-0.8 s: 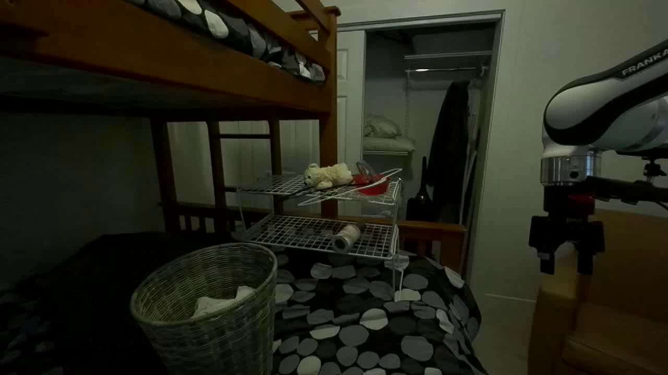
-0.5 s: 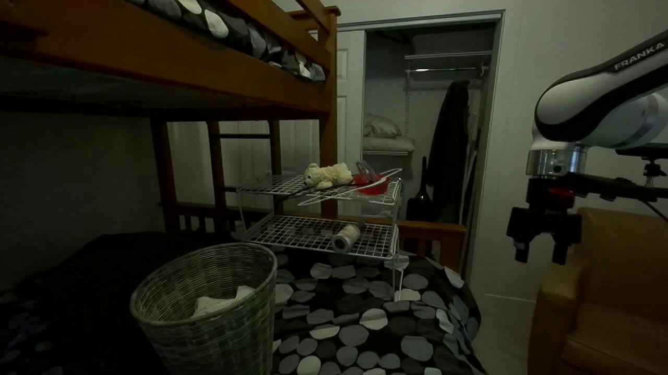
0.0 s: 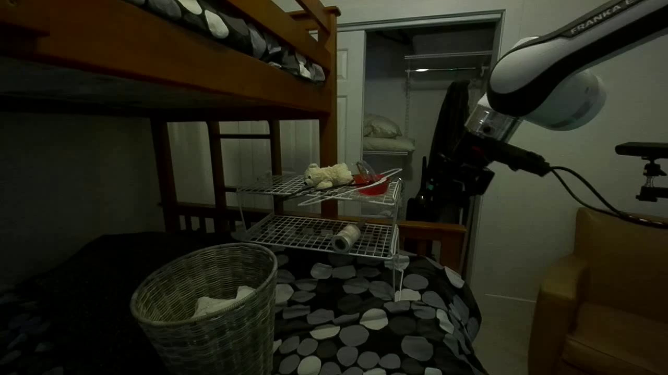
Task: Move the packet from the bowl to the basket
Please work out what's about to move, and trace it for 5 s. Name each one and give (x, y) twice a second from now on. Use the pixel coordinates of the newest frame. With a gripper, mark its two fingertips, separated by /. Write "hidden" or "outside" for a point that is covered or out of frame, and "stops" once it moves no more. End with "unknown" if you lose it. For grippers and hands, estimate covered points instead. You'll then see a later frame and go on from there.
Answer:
gripper: (459, 208)/(429, 202) (436, 177)/(409, 169) (437, 176)/(408, 167) (402, 177)/(377, 175) (374, 163)/(355, 170) (372, 157)/(352, 164) (374, 167)/(354, 173) (369, 167)/(360, 169) (370, 171)/(369, 171) (378, 162)/(367, 168) (383, 160)/(362, 170)

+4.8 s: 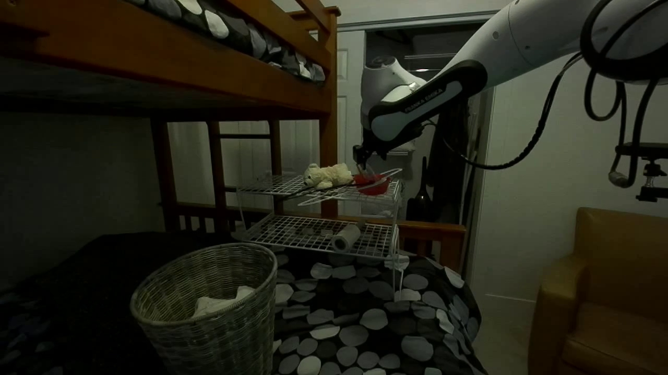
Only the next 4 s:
clear plastic packet: (367, 175) (367, 176) (367, 176) (367, 174) (351, 145) (328, 144) (313, 161) (291, 185) (252, 241)
gripper: (383, 158)/(364, 167) (382, 164)/(362, 174) (376, 174)/(369, 177) (371, 167)/(369, 168) (359, 141)/(357, 141) (328, 147)/(326, 147) (322, 155)/(320, 155) (300, 189)/(298, 189) (251, 221)/(249, 220)

